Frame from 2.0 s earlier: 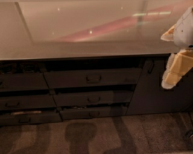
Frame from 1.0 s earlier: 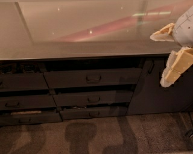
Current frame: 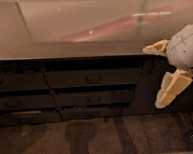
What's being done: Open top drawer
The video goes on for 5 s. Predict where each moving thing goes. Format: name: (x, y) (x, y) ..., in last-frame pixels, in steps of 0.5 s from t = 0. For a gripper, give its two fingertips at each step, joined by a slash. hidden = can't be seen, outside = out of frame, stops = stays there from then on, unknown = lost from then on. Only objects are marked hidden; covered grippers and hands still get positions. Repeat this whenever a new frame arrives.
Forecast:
robot gripper: (144, 51)/(158, 106) (143, 54)/(157, 106) (141, 63)/(155, 106) (140, 68)/(153, 107) (140, 68)/(150, 108) (136, 68)/(144, 108) (129, 67)/(136, 105) (114, 67)/(121, 104) (108, 68)/(115, 103) (108, 67)/(118, 107) (107, 67)/(119, 107)

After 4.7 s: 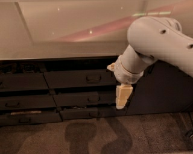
robot gripper: (107, 68)/(119, 108) (107, 67)/(119, 107) (107, 68)/(119, 104) (108, 68)/(120, 102) (108, 69)/(120, 99) (108, 70)/(121, 101) (107, 70)/(122, 103) (108, 70)/(122, 102) (113, 68)/(125, 98) (114, 66)/(126, 95) (115, 66)/(126, 95)

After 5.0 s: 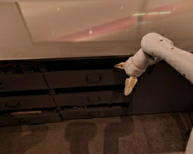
robot gripper: (115, 66)/(126, 95) (114, 67)/(126, 95) (114, 67)/(126, 96) (114, 68)/(125, 96) (114, 68)/(124, 97) (115, 68)/(125, 96) (116, 66)/(125, 93) (116, 65)/(125, 90) (116, 65)/(124, 89) (117, 66)/(123, 88) (117, 67)/(122, 86)

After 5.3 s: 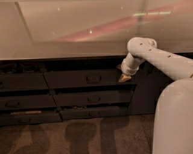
dark gray drawer: (93, 74) (93, 74) (93, 75) (93, 77) (93, 78) (93, 79) (93, 79) (94, 80) stops
robot gripper: (117, 67)/(120, 82) (117, 67)/(119, 79) (117, 69)/(119, 79) (117, 72)/(120, 82) (118, 73)/(120, 83) (118, 74)/(120, 84) (119, 75)/(121, 85) (119, 76)/(122, 86) (119, 77)/(121, 87) stops

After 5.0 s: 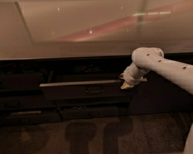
dark gray drawer: (93, 82) (93, 82) (93, 83) (93, 83) (93, 83) (93, 84) (93, 84) (93, 85) (93, 86) stops
robot gripper: (119, 78)/(121, 88) (119, 78)/(121, 89) (119, 79)/(121, 90) (119, 80)/(121, 90) (119, 80)/(121, 91) (119, 81)/(121, 92) (119, 81)/(122, 92) (118, 83)/(122, 94) (118, 84)/(122, 95) (119, 85)/(122, 96) (118, 85)/(122, 97)

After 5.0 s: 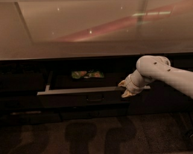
dark gray drawer: (94, 87) (94, 88) (94, 89) (94, 91) (94, 93) (94, 94) (94, 94) (94, 92) (94, 91) stops
robot gripper: (118, 85)/(122, 97) (118, 86)/(122, 98) (118, 89)/(122, 100) (119, 92)/(123, 103) (119, 95)/(123, 106) (119, 95)/(123, 106) (119, 96)/(123, 106) (119, 93)/(120, 96) (119, 88)/(121, 91) (122, 82)/(124, 84) (128, 71)/(129, 73)

